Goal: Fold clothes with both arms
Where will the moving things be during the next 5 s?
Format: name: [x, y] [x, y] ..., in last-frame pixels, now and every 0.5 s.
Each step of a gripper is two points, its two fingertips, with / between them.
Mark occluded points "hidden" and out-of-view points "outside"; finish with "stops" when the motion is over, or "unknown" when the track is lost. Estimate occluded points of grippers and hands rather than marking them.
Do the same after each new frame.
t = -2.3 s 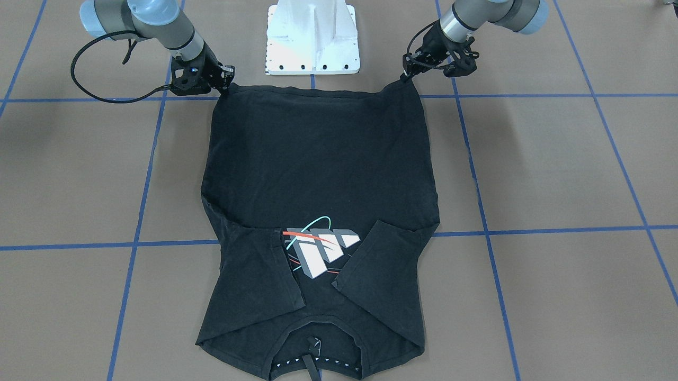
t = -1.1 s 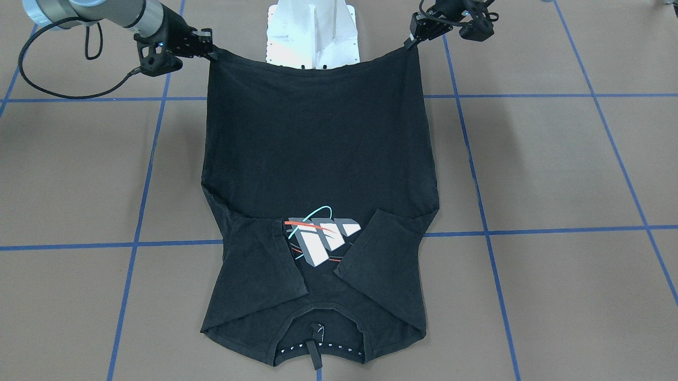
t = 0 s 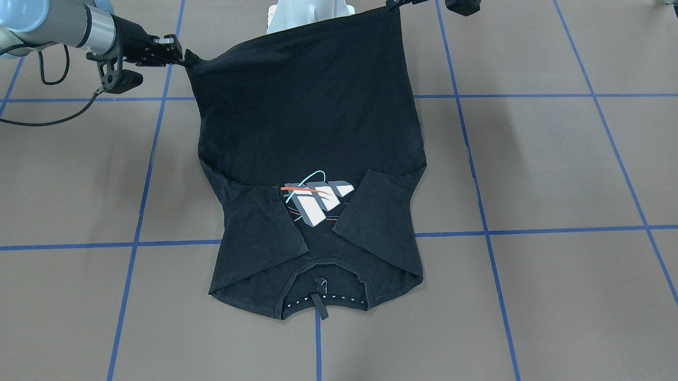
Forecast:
black T-shirt: [314, 166] [314, 187] [315, 207] [316, 221] [316, 226] [316, 231] [316, 233] stops
robot's left gripper: [388, 8]/[387, 8] [387, 35]/[386, 35] [403, 101]/[403, 101] [435, 164]/[435, 164] [439, 208]/[439, 208] [450, 230]/[449, 230] [448, 236]/[447, 236] [450, 241]/[450, 241] [452, 243]/[452, 243] [455, 250]/[455, 250] [460, 254]/[460, 255]
robot's right gripper: [191, 62]/[191, 62] [187, 107]/[187, 107] [183, 147]/[183, 147] [187, 207]/[187, 207] [186, 249]/[186, 249] [187, 269]/[187, 269] [190, 277]/[190, 277] [191, 285]/[191, 285] [191, 289]/[191, 289] [191, 297]/[191, 297] [187, 299]/[187, 299]

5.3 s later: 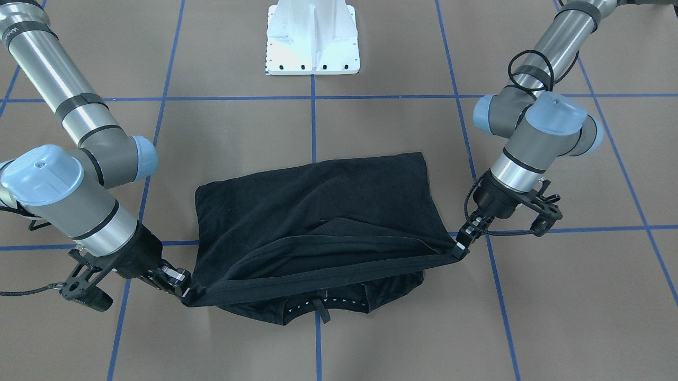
black T-shirt: [318, 237] [319, 238] [319, 238] [320, 239] [320, 239] [320, 239] [320, 239] [320, 239] [316, 227] [310, 207] [304, 186]
robot's left gripper: [453, 255]/[453, 255] [447, 254]/[442, 258] [455, 244]/[438, 257] [455, 240]/[437, 252] [452, 234]/[433, 245] stops
robot's right gripper: [192, 300]/[192, 299] [201, 298]/[198, 297] [204, 289]/[180, 282] [198, 250]/[168, 242] [220, 206]/[190, 199] [224, 198]/[194, 192] [221, 198]/[191, 191] [222, 196]/[194, 190] [214, 194]/[208, 193] [212, 174]/[211, 174] [222, 113]/[221, 113]

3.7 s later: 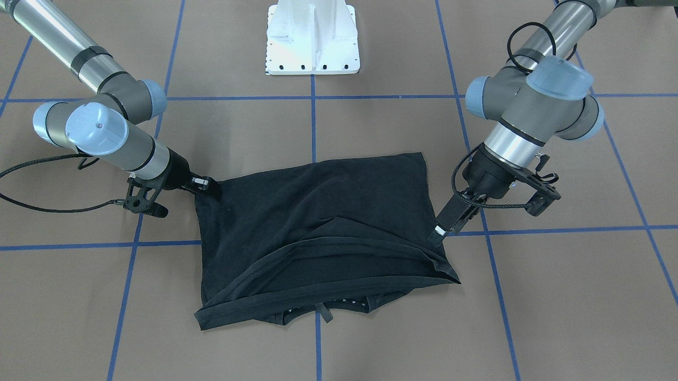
black T-shirt: [320, 239] [314, 219] [308, 198] [302, 177] [302, 166] [304, 157] [306, 147] stops
robot's left gripper: [451, 233]/[432, 244] [451, 234]/[432, 244] [453, 235]/[435, 245] [454, 235]/[435, 245] [453, 235]/[435, 245] [453, 234]/[435, 245] [451, 228]/[432, 239] [453, 200]/[433, 208] [442, 178]/[419, 187] [434, 172]/[412, 179] [423, 166]/[403, 172]
robot's right gripper: [220, 196]/[200, 192] [213, 191]/[211, 191] [212, 152]/[211, 152] [237, 85]/[236, 85] [262, 47]/[261, 47] [275, 31]/[274, 32] [286, 30]/[266, 38] [274, 57]/[244, 67] [267, 76]/[237, 85] [264, 82]/[233, 91] [261, 84]/[231, 93]

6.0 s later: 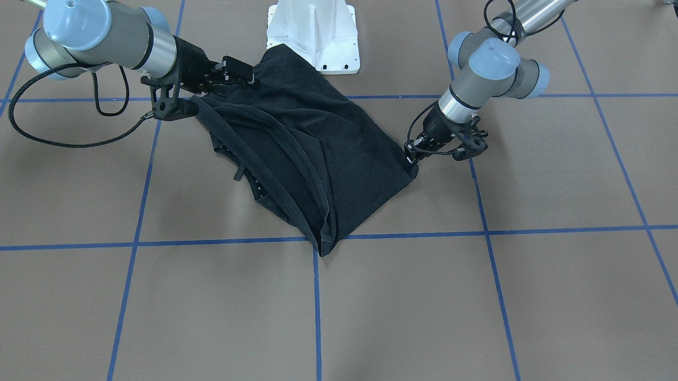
black T-shirt: [306, 147] [319, 168] [333, 188] [331, 201] [330, 213] [332, 222] [337, 231] [339, 234] stops
robot's left gripper: [407, 168]/[407, 168] [424, 185]/[424, 185] [431, 243]/[430, 243] [412, 287]/[412, 287] [387, 310]/[386, 310] [394, 317]/[394, 317] [405, 325]/[405, 325] [423, 324]/[401, 334] [460, 307]/[425, 319] [477, 289]/[443, 299] [480, 279]/[447, 286]
robot's right gripper: [259, 85]/[228, 93] [259, 86]/[228, 93] [256, 90]/[226, 98] [254, 93]/[224, 100] [252, 98]/[222, 105] [252, 104]/[222, 110] [253, 105]/[223, 111] [260, 106]/[229, 113] [280, 109]/[250, 117] [304, 111]/[269, 118] [315, 104]/[280, 110]

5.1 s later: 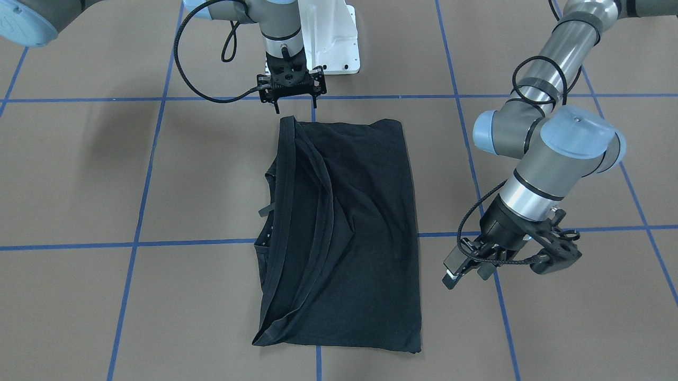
black T-shirt: [341, 236] [341, 236] [341, 236] [341, 236] [341, 236] [340, 235] [335, 230] [329, 224] [325, 220] stops
robot's right gripper: [314, 106]/[280, 112] [306, 120]/[277, 125] [304, 127]/[280, 132] [298, 130]/[281, 133] [290, 132]/[287, 132] [285, 129]/[285, 129] [270, 112]/[270, 112] [255, 113]/[254, 113] [280, 112]/[251, 116] [312, 137]/[276, 143] [322, 165]/[299, 170]

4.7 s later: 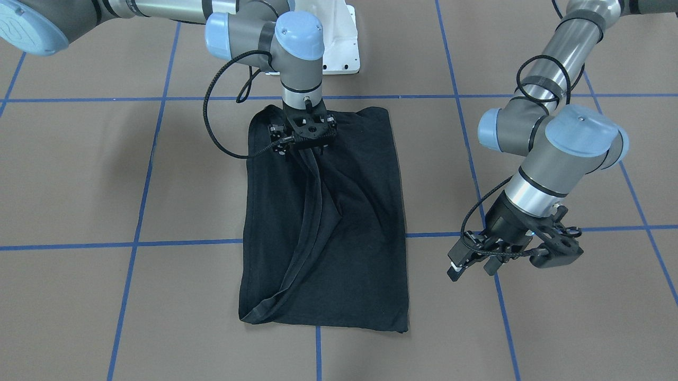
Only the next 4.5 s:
black T-shirt: [325, 220] [325, 220] [325, 220] [325, 220] [325, 220] [318, 216] [307, 211] stops
robot's left gripper: [486, 273]/[452, 278] [488, 272]/[454, 276] [488, 272]/[454, 276] [488, 272]/[454, 276] [487, 272]/[452, 276] [486, 272]/[452, 276] [488, 271]/[454, 276] [487, 271]/[453, 275] [483, 263]/[448, 264] [482, 256]/[447, 255]
robot's right gripper: [320, 151]/[286, 158] [321, 170]/[306, 173] [322, 176]/[308, 179] [316, 178]/[316, 178] [304, 185]/[304, 185] [252, 172]/[251, 172] [228, 160]/[228, 160] [232, 164]/[214, 168] [263, 176]/[224, 184] [264, 210]/[226, 219]

